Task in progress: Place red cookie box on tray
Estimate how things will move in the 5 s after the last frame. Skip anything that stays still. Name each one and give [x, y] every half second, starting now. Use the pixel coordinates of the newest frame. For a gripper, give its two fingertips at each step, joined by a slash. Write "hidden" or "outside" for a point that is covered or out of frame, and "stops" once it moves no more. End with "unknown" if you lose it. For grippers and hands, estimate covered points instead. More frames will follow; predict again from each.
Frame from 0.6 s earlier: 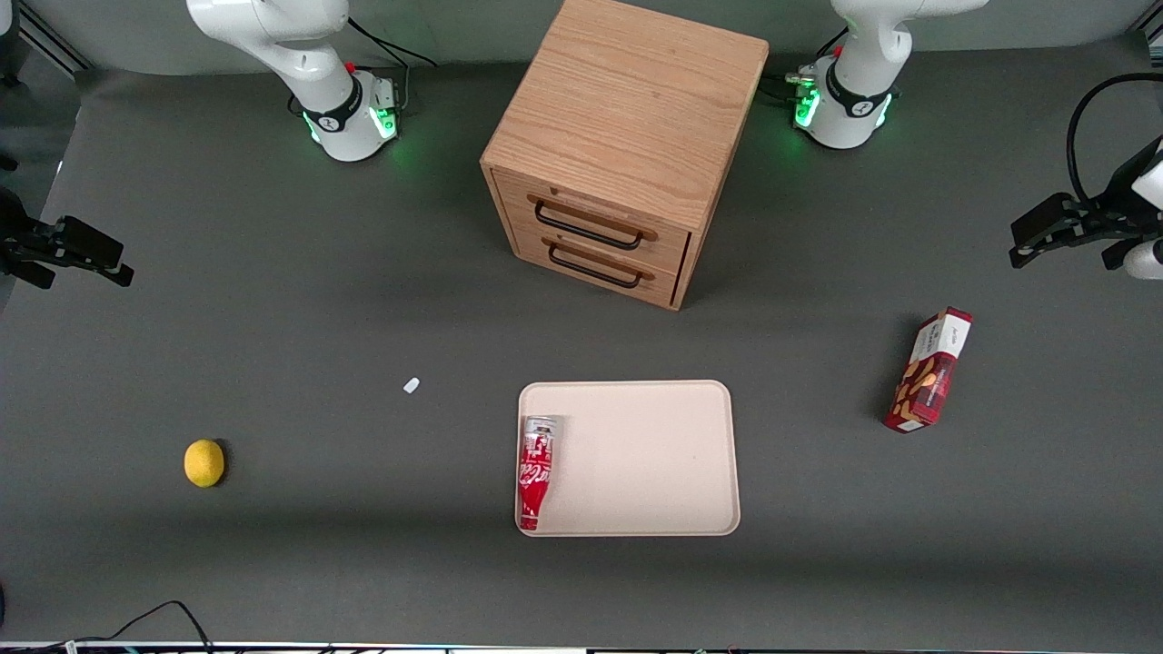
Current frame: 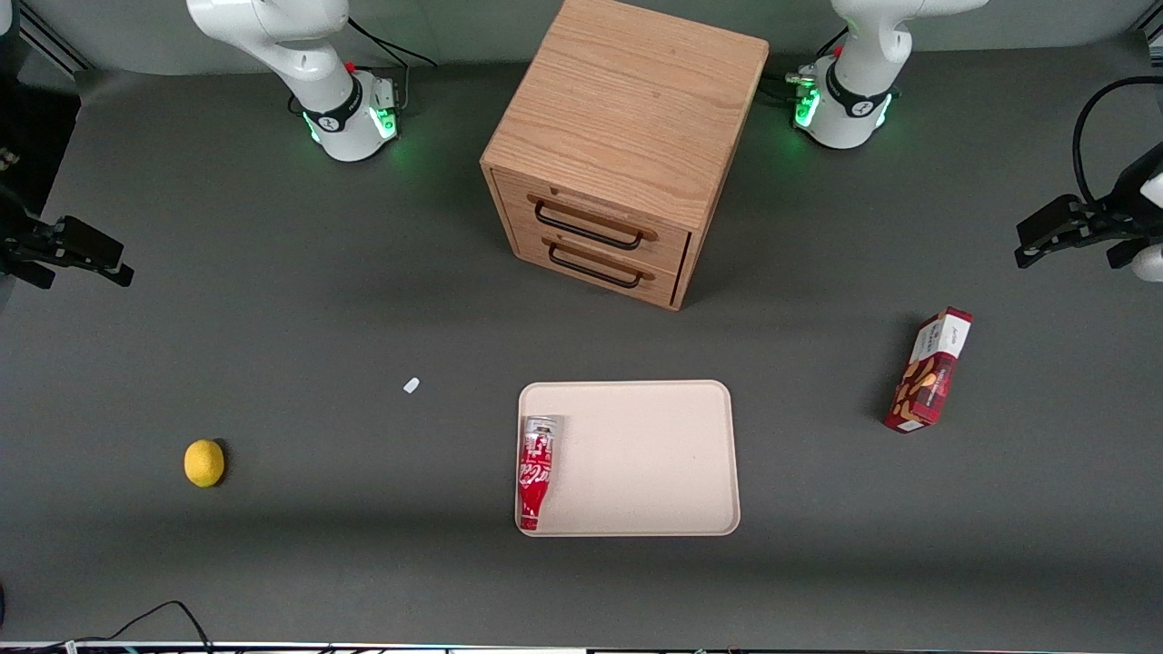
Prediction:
red cookie box: [929, 371] [929, 371] [929, 371] [929, 371] [929, 371] [929, 371] [929, 371] [937, 371] [955, 369] [951, 352] [834, 371]
gripper: [1021, 261]/[1106, 261] [998, 279]/[1078, 281] [999, 330]/[1072, 342] [954, 346]/[1015, 365] [917, 357]/[970, 377] [905, 361]/[955, 380] [921, 369]/[935, 375] [926, 373]/[934, 376] [966, 370]/[974, 372] [952, 354]/[961, 355] [825, 375]/[834, 375]

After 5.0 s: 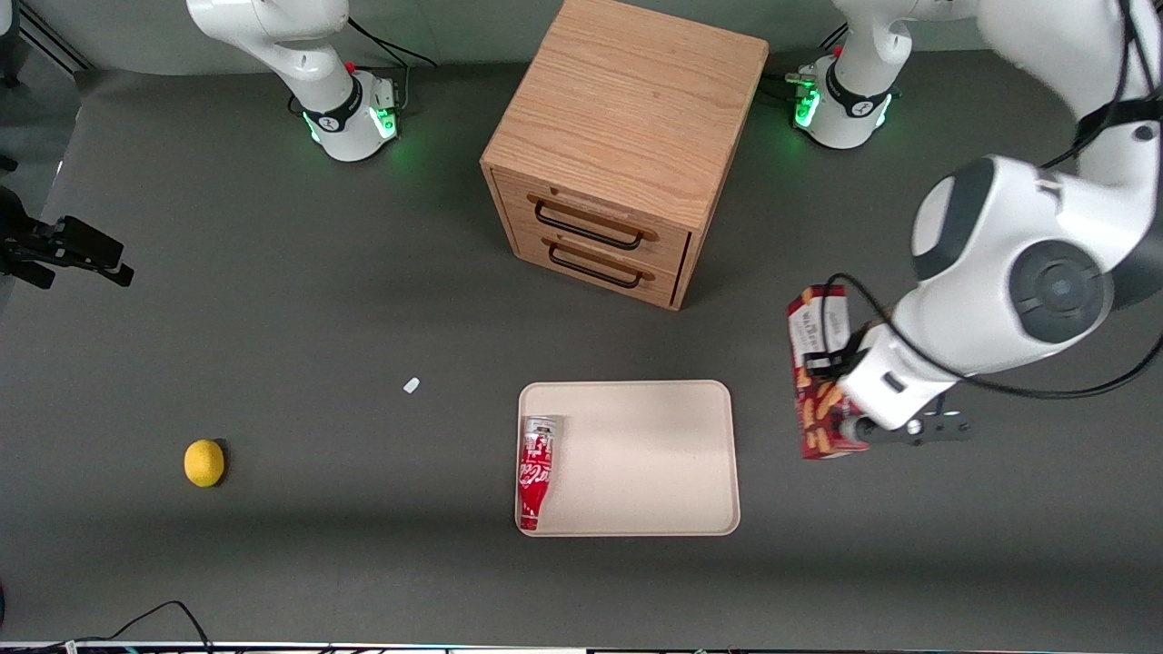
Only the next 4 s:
red cookie box: [829, 372] [781, 403] [734, 433] [720, 440] stops
gripper: [819, 377]/[828, 377] [743, 420]/[751, 420] [715, 440]/[722, 439] [712, 443]/[719, 443] [703, 449]/[725, 447] [687, 452]/[739, 448] [713, 460]/[769, 453] [838, 414]/[902, 406] [942, 336]/[1013, 333]

